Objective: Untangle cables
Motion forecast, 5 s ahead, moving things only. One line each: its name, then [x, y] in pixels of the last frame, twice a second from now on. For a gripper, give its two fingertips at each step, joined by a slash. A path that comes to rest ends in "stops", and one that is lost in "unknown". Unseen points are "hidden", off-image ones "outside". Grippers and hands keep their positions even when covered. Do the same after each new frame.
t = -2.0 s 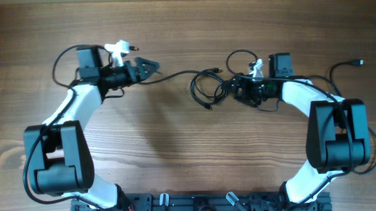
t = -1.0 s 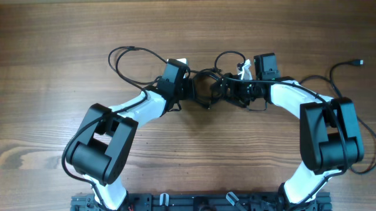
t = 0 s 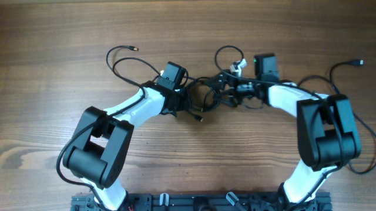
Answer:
black cable with gold plug: [155, 81] [158, 87] [158, 94] [160, 97] [168, 96] [174, 103] [178, 116] [175, 124] [172, 132] [177, 130] [178, 130]
coiled black cable: [206, 92] [212, 86] [215, 84] [214, 84] [215, 83] [214, 86] [208, 91] [199, 93] [190, 95] stops
robot's left gripper: [184, 105]/[185, 104] [185, 105]/[185, 105] [178, 109]/[178, 109] [156, 107]/[167, 103] [181, 72]/[204, 78] [204, 64]/[219, 74] [185, 93]/[185, 94] [160, 98]/[161, 98] [192, 100]/[192, 100] [196, 90]/[196, 91] [191, 87]/[192, 88]
robot's right gripper: [204, 83]/[212, 96] [201, 76]/[202, 77] [228, 73]/[228, 73] [228, 73]/[228, 73] [228, 73]/[228, 73] [228, 73]/[228, 73] [221, 77]/[221, 77] [221, 74]/[221, 75] [215, 78]/[215, 81] [202, 86]/[202, 88] [202, 84]/[202, 87]

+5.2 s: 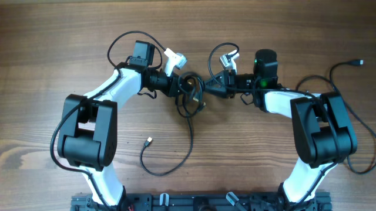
black cable with gold plug: [178, 130] [178, 130] [177, 130] [177, 130] [177, 130] [180, 126] [181, 125] [181, 125] [181, 125] [175, 128] [166, 129]
coiled black cable: [192, 93] [193, 96] [195, 98] [196, 99] [197, 97] [200, 92] [200, 89] [200, 89] [201, 89] [193, 92] [177, 93]
robot's left gripper: [190, 86]/[193, 88] [184, 85]/[187, 86] [186, 86]/[189, 87] [186, 86]/[189, 87] [186, 86]/[189, 87] [186, 86]/[189, 87] [172, 82]/[185, 83] [159, 84]/[173, 82] [179, 84]/[182, 83] [182, 104]/[182, 104] [154, 79]/[156, 80]
robot's right gripper: [202, 85]/[202, 88] [207, 97]/[211, 101] [212, 88]/[217, 88] [207, 86]/[214, 85] [208, 82]/[217, 81] [217, 75]/[218, 75] [219, 85]/[219, 85] [190, 104]/[190, 104] [224, 86]/[227, 88] [222, 87]/[229, 91] [206, 95]/[212, 97]

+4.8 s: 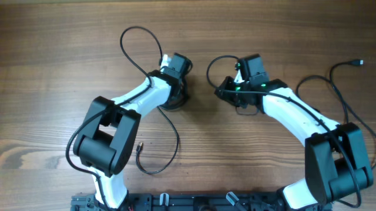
black cable with gold plug: [166, 129] [166, 128] [164, 132] [163, 134] [158, 133] [156, 131] [155, 129] [157, 129] [161, 126] [167, 120] [172, 120]
coiled black cable: [177, 94] [176, 91] [174, 94] [172, 95] [162, 93] [161, 91] [161, 88] [163, 88] [169, 91] [181, 92] [192, 95]
robot's left gripper: [159, 87]/[160, 87] [164, 67]/[182, 70] [176, 82]/[176, 82] [187, 87]/[187, 87] [165, 81]/[165, 81] [168, 80]/[168, 80] [170, 78]/[170, 78] [176, 81]/[176, 81] [178, 85]/[178, 85] [161, 83]/[172, 82] [165, 96]/[174, 95]
robot's right gripper: [216, 91]/[222, 95] [208, 93]/[214, 96] [222, 94]/[222, 94] [207, 101]/[207, 101] [195, 99]/[193, 98] [176, 85]/[177, 86] [174, 86]/[176, 88] [176, 84]/[177, 84] [179, 83]/[179, 83] [190, 83]/[190, 83] [210, 91]/[210, 91]

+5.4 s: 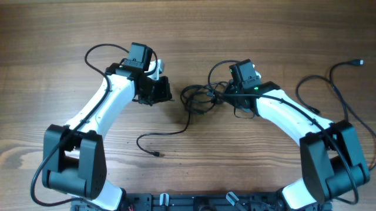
black cable with gold plug: [176, 120] [167, 122] [163, 122] [162, 119] [163, 114] [164, 108] [165, 110] [175, 117] [192, 122] [176, 119] [180, 117]
coiled black cable: [201, 97] [199, 97] [196, 95] [195, 91] [196, 87] [198, 80] [202, 85] [214, 96] [236, 105] [216, 103] [215, 99]
robot's left gripper: [169, 97]/[172, 97] [198, 101]/[201, 100] [193, 104]/[198, 103] [191, 98]/[205, 100] [192, 84]/[200, 85] [186, 65]/[186, 65] [178, 74]/[178, 74] [181, 74]/[184, 74] [180, 77]/[183, 77] [165, 74]/[168, 73] [165, 74]/[168, 74]
robot's right gripper: [230, 96]/[230, 96] [217, 93]/[219, 95] [211, 92]/[211, 92] [206, 84]/[206, 84] [206, 81]/[206, 81] [202, 87]/[202, 87] [204, 99]/[205, 100] [221, 119]/[221, 120] [253, 136]/[253, 136] [212, 98]/[212, 98] [223, 99]/[224, 99]

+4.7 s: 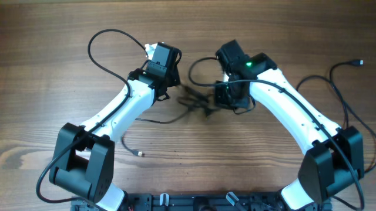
black cable with gold plug: [166, 117] [190, 117] [176, 103] [163, 90] [155, 90] [147, 97] [143, 98] [142, 98] [143, 100] stops
coiled black cable: [203, 101] [222, 97] [208, 79] [193, 61] [184, 67] [178, 83] [171, 82] [167, 78] [170, 84] stops
robot's left gripper: [165, 74]/[168, 74] [165, 74]/[168, 74] [161, 73]/[169, 71] [174, 72]/[185, 71] [176, 69]/[187, 69] [161, 59]/[161, 59] [153, 66]/[159, 64] [151, 72]/[167, 62] [161, 74]/[169, 66] [161, 77]/[167, 71] [168, 79]/[172, 72]
robot's right gripper: [225, 106]/[225, 106] [247, 104]/[247, 104] [226, 91]/[226, 91] [196, 53]/[196, 53] [180, 58]/[180, 59] [175, 78]/[175, 78] [169, 82]/[169, 82] [171, 82]/[171, 82] [173, 88]/[173, 88] stops

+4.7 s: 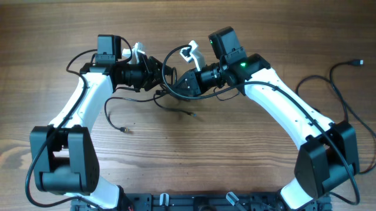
black cable with gold plug: [145, 101] [146, 103] [147, 104] [146, 104] [139, 103] [131, 99] [134, 91] [102, 100] [150, 90] [163, 87] [163, 87]
coiled black cable: [170, 85] [172, 87] [173, 89] [172, 89] [172, 87] [192, 83] [242, 73] [313, 60] [312, 63] stops
robot's left gripper: [166, 78]/[172, 70] [164, 83]/[168, 73] [161, 94]/[167, 78] [162, 93]/[167, 78] [161, 85]/[161, 85] [121, 84]/[121, 83] [90, 94]/[90, 94] [86, 97]/[86, 97] [147, 71]/[147, 71] [151, 77]/[170, 66] [141, 78]/[164, 69]
robot's right gripper: [173, 88]/[173, 88] [173, 88]/[173, 88] [173, 88]/[173, 88] [173, 89]/[173, 89] [174, 88]/[174, 88] [217, 89]/[217, 89] [296, 77]/[296, 77] [332, 81]/[332, 81] [330, 88]/[332, 89] [313, 74]/[337, 91] [242, 64]/[267, 72]

